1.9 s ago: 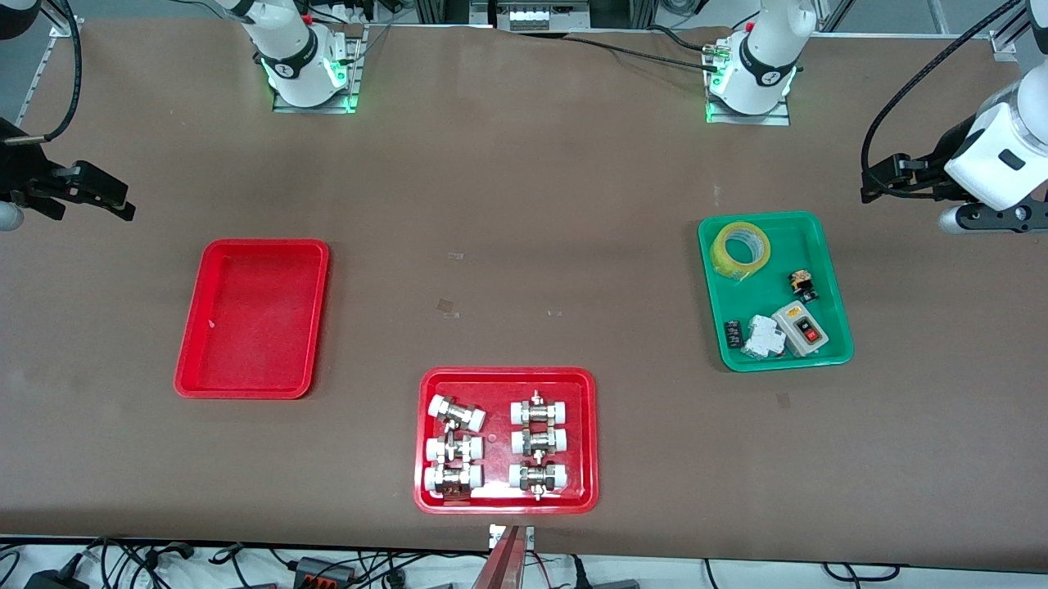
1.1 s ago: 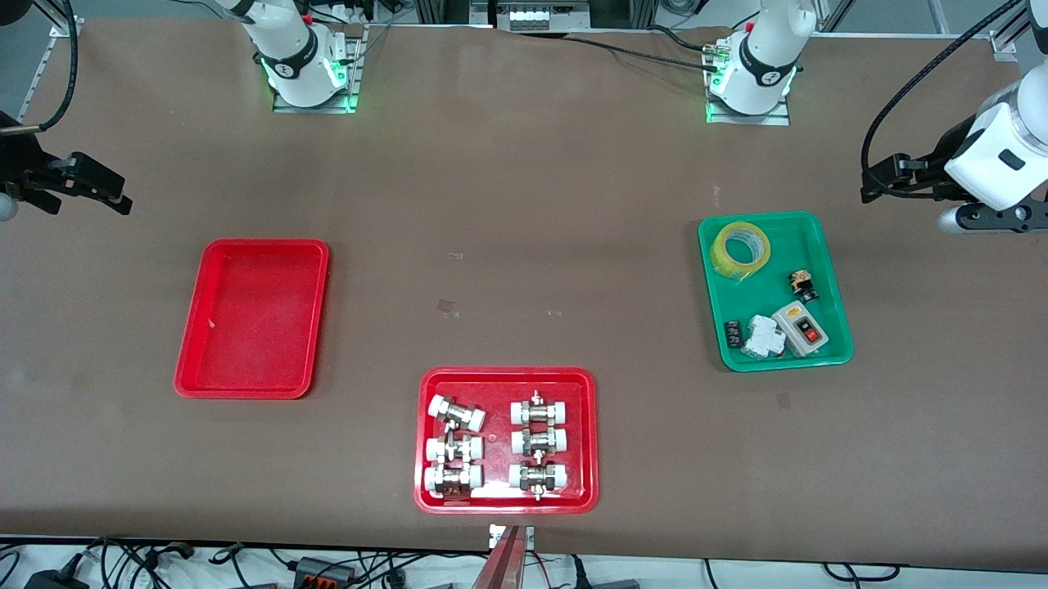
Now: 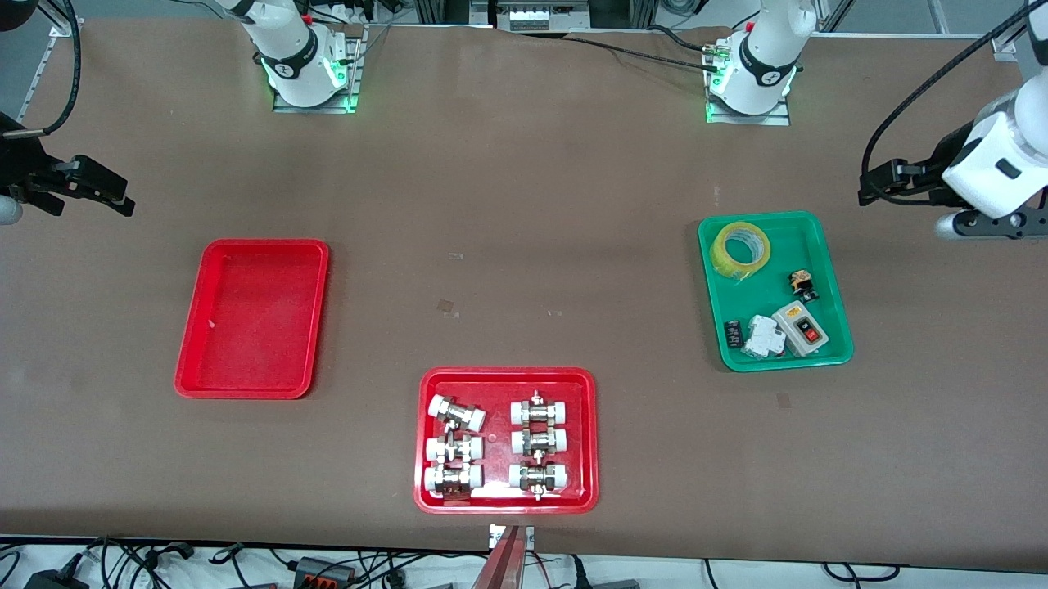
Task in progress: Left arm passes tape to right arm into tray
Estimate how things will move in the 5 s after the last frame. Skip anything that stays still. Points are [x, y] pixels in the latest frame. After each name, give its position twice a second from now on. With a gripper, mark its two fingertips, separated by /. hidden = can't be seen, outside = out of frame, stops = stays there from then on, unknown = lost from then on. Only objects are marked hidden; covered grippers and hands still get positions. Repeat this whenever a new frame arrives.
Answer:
yellow tape roll: [740, 250] [740, 250] [740, 250] [740, 250] [740, 250] [740, 250] [745, 252] [721, 250] [615, 274] [510, 297] [461, 321]
robot's left gripper: [861, 199]/[927, 197] [800, 233]/[856, 234] [760, 253]/[807, 253] [748, 251]/[791, 251] [751, 253]/[792, 252] [752, 251]/[782, 250] [762, 250]/[772, 250] [744, 249]/[754, 250] [633, 261]/[643, 264] [523, 295]/[532, 295] [473, 314]/[481, 313]
robot's right gripper: [62, 210]/[128, 210] [63, 210]/[128, 210] [65, 211]/[129, 211] [67, 212]/[131, 213] [67, 212]/[131, 213] [67, 212]/[131, 213] [67, 212]/[131, 213] [67, 212]/[131, 213] [71, 214]/[135, 215] [159, 240]/[209, 236] [261, 285]/[292, 270]

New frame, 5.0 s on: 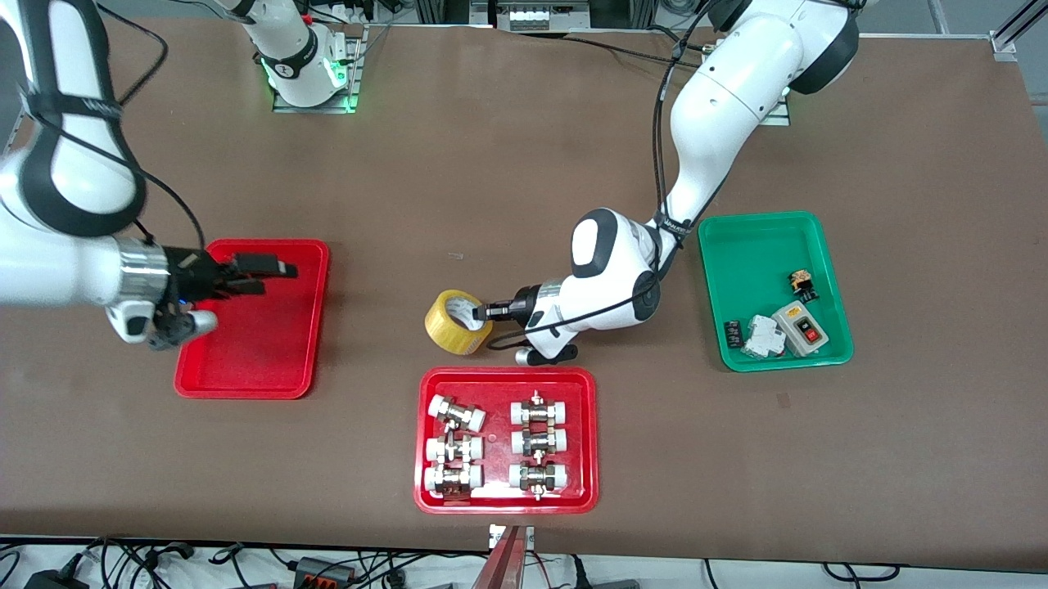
yellow tape roll: [458, 322] [439, 339] stops
robot's left gripper: [472, 315]/[480, 314] [451, 326]/[458, 323] [443, 320]/[451, 317] [447, 322]/[454, 319] [447, 323]/[454, 320] [446, 323]/[454, 320] [446, 323]/[454, 320] [446, 323]/[454, 320] [446, 323]/[454, 320] [446, 324]/[454, 320] [469, 342]/[497, 334]
robot's right gripper: [265, 288]/[296, 272] [351, 333]/[376, 301] [386, 365]/[405, 332] [393, 366]/[410, 334] [403, 361]/[419, 330] [413, 355]/[429, 324] [412, 354]/[428, 322] [414, 351]/[429, 321] stops

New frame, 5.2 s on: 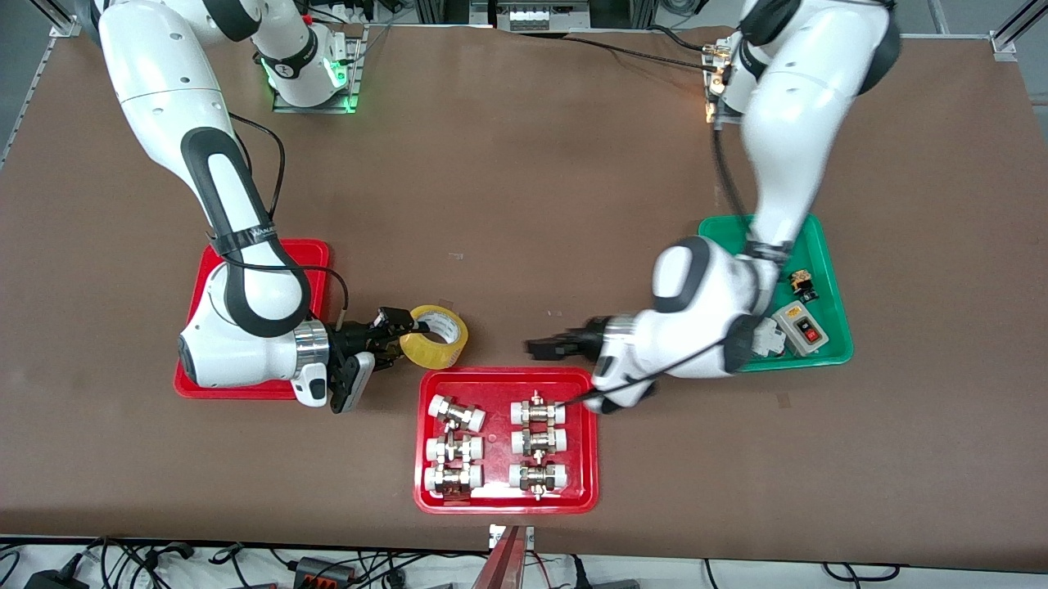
yellow tape roll: [432, 337] [384, 339] [302, 343] [269, 315] [259, 311] [257, 318] [255, 328] stops
robot's left gripper: [530, 346]/[569, 336] [647, 328]/[699, 323] [796, 269]/[862, 252] [786, 239]/[852, 224] [802, 217]/[868, 205] [839, 221]/[906, 219] [847, 221]/[909, 212] [852, 222]/[913, 214] [893, 228]/[956, 219] [898, 228]/[963, 219] [900, 213]/[967, 205]
robot's right gripper: [418, 346]/[428, 327] [409, 348]/[419, 330] [285, 350]/[294, 337] [243, 312]/[249, 304] [244, 319]/[253, 308] [239, 325]/[254, 310] [215, 349]/[245, 325] [155, 332]/[201, 314] [121, 269]/[179, 264] [54, 274]/[122, 271] [31, 267]/[102, 266]

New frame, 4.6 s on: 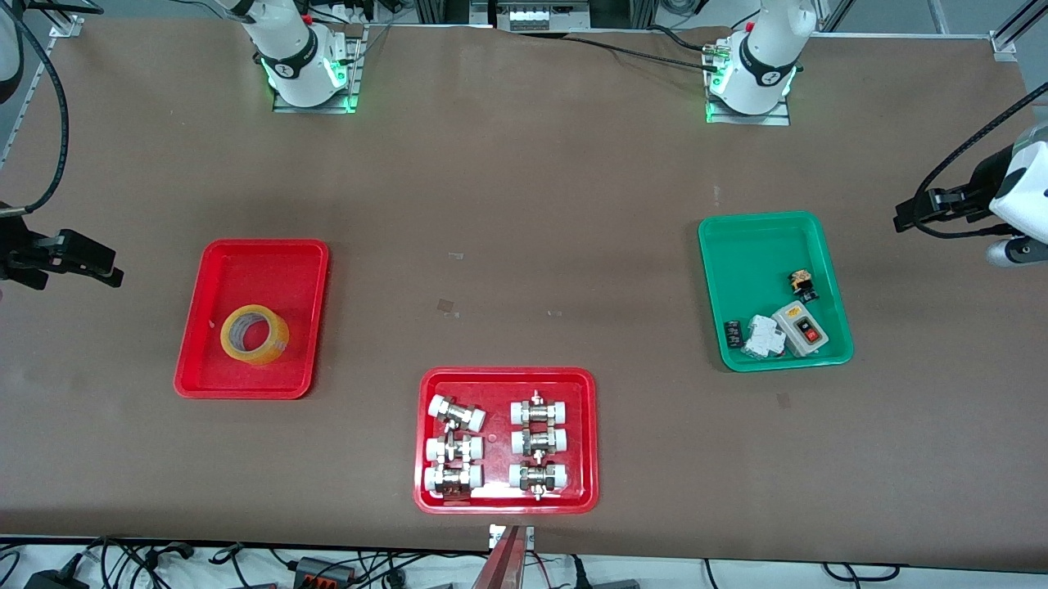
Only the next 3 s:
robot's right gripper: [47, 281]/[117, 279] [31, 259]/[103, 259] [65, 227]/[131, 227] [68, 219]/[132, 219] [67, 218]/[132, 219] [62, 216]/[126, 218] [58, 212]/[123, 213]

